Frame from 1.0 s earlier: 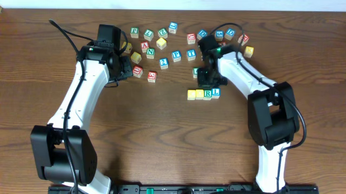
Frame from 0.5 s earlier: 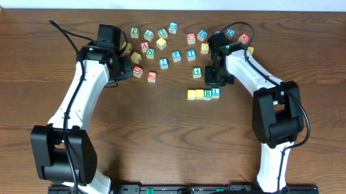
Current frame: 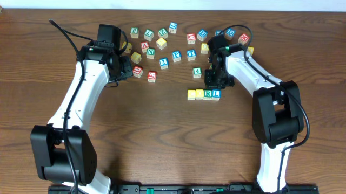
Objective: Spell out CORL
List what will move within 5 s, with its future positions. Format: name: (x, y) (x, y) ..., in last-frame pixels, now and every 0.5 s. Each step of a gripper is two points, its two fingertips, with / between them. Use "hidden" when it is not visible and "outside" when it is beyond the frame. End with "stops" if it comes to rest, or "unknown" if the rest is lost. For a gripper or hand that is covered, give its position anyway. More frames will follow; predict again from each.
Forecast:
yellow C block: (191, 95) (191, 95) (191, 95) (184, 95) (178, 96) stops
yellow O block: (200, 94) (200, 94) (200, 94) (192, 95) (186, 95) stops
green R block: (208, 95) (208, 95) (208, 95) (200, 95) (194, 95) stops
blue L block: (216, 95) (216, 95) (216, 95) (208, 95) (202, 95) stops
robot's left gripper: (120, 74)/(121, 74) (120, 74)/(121, 74) (120, 74)/(121, 74) (120, 74)/(121, 74) (120, 74)/(121, 74) (97, 68)/(102, 66) (70, 77)/(99, 66) stops
robot's right gripper: (214, 88)/(214, 88) (214, 78)/(216, 78) (225, 95)/(226, 95) (213, 94)/(214, 94) (207, 94)/(208, 94) (217, 74)/(225, 74) (241, 65)/(274, 67) (248, 67)/(284, 68) (266, 77)/(299, 80) (252, 108)/(279, 110) (252, 108)/(279, 110)

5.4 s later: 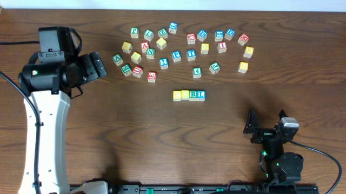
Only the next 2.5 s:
robot's left gripper: (70, 77)/(99, 66) (56, 81)/(88, 70) (71, 111)/(99, 104) (76, 115)/(105, 109) stops

